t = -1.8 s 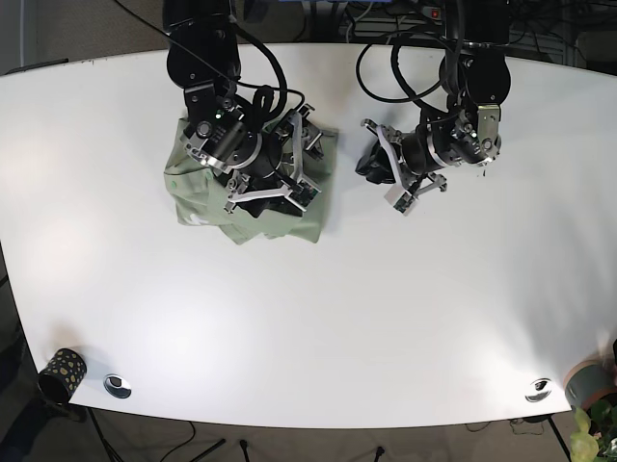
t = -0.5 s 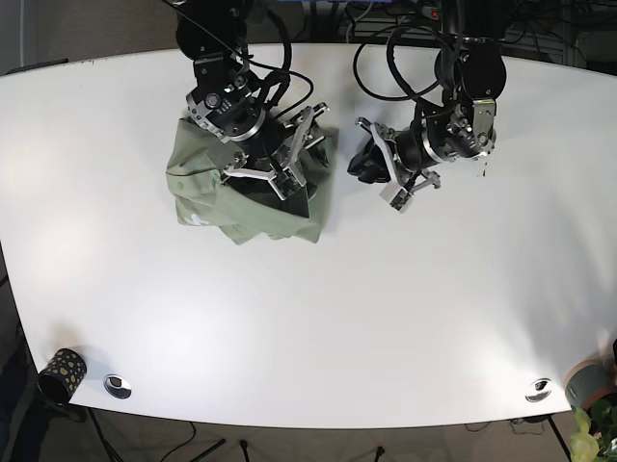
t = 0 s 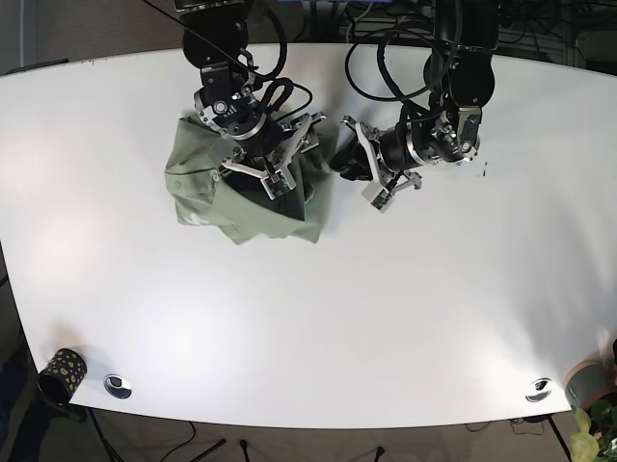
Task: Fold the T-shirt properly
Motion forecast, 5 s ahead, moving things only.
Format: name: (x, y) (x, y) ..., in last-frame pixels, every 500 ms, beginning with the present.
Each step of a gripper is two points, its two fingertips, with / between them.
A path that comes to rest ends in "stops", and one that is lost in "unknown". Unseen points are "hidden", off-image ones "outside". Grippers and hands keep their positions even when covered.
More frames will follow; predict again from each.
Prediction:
green collared T-shirt: (251, 178) (251, 178) (251, 178) (251, 178) (251, 178) (251, 178) (251, 178) (253, 182) (266, 190) (313, 202) (313, 202)
robot's left gripper: (346, 177)/(339, 171) (332, 173)/(325, 167) (332, 173)/(324, 167) (340, 166)/(333, 159) (405, 179)/(397, 173) (403, 197)/(395, 190) (286, 199)/(279, 189) (301, 176)/(294, 168) (331, 198)/(324, 191) (372, 245)/(363, 237) (382, 184)/(374, 175)
robot's right gripper: (310, 172)/(276, 187) (294, 185)/(287, 188) (305, 201)/(299, 204) (326, 206)/(319, 210) (328, 212)/(296, 229) (190, 228)/(159, 229) (170, 191)/(155, 190) (196, 145)/(181, 145) (192, 148)/(179, 148) (184, 153)/(169, 154) (204, 219)/(189, 223)

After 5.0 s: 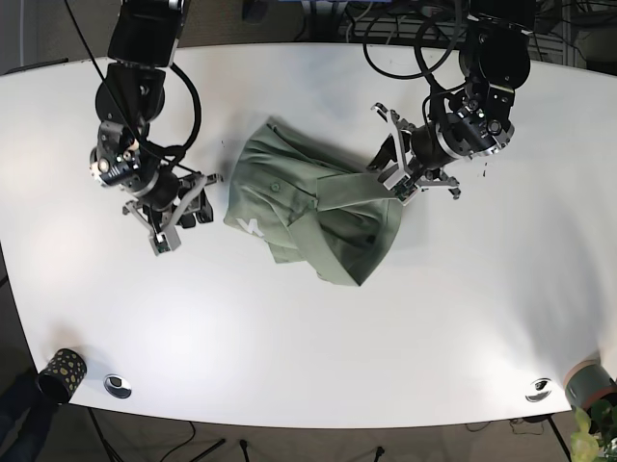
green collared T-shirt: (313, 202) (315, 203) (326, 202) (337, 200) (344, 200) (343, 202) (343, 202) (343, 202) (341, 205) (336, 208) (336, 208)
robot's left gripper: (382, 184)/(374, 175) (389, 188)/(381, 181) (398, 233)/(390, 227) (400, 242)/(392, 235) (408, 188)/(400, 181) (391, 172)/(382, 165) (386, 164)/(378, 157) (406, 168)/(397, 163) (401, 167)/(393, 161) (401, 160)/(392, 155) (410, 175)/(400, 169)
robot's right gripper: (204, 219)/(189, 223) (235, 235)/(222, 240) (239, 194)/(226, 200) (298, 163)/(284, 172) (272, 211)/(244, 230) (298, 248)/(261, 266) (298, 263)/(267, 269) (315, 260)/(297, 263) (298, 271)/(294, 272) (281, 269)/(277, 269) (287, 275)/(249, 281)

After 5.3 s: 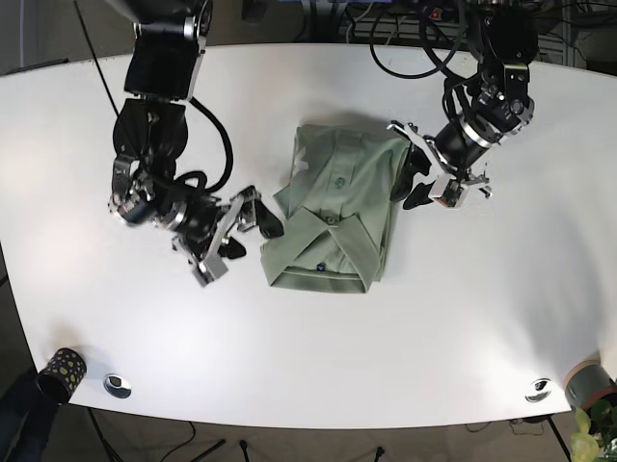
green collared T-shirt: (335, 209) (335, 209) (335, 210) (335, 216) (332, 218) (332, 218) (333, 215) (408, 220) (483, 226) (584, 208) (615, 185)
robot's left gripper: (409, 209)/(399, 202) (384, 212)/(374, 207) (385, 198)/(376, 193) (415, 206)/(406, 202) (416, 238)/(402, 230) (374, 252)/(332, 243) (358, 221)/(318, 210) (393, 214)/(357, 200) (515, 216)/(482, 203) (612, 197)/(582, 186) outside/(615, 170)
robot's right gripper: (273, 233)/(239, 250) (279, 192)/(267, 199) (325, 177)/(314, 183) (293, 179)/(283, 185) (278, 204)/(268, 211) (266, 205)/(255, 212) (250, 211)/(239, 217) (239, 213)/(228, 217) (244, 213)/(233, 218) (244, 214)/(233, 219) (247, 218)/(236, 223)

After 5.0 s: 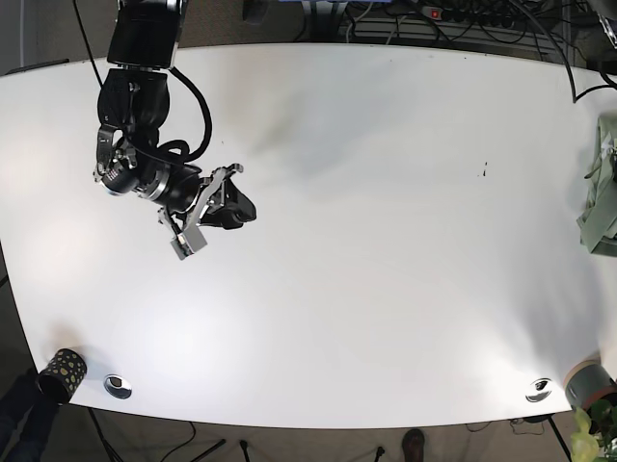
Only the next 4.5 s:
robot's left gripper: outside/(615, 170) outside/(591, 212) (523, 241)/(486, 231) (486, 180)/(446, 168) (483, 91)/(441, 83) (477, 15)/(437, 8) outside outside outside (439, 14)/(408, 12)
robot's right gripper: (247, 218)/(236, 223) (232, 228)/(220, 234) (222, 240)/(208, 246) (195, 184)/(181, 188) (181, 102)/(167, 106) (179, 16)/(166, 20) outside outside (235, 1)/(225, 3) (238, 13)/(228, 15)

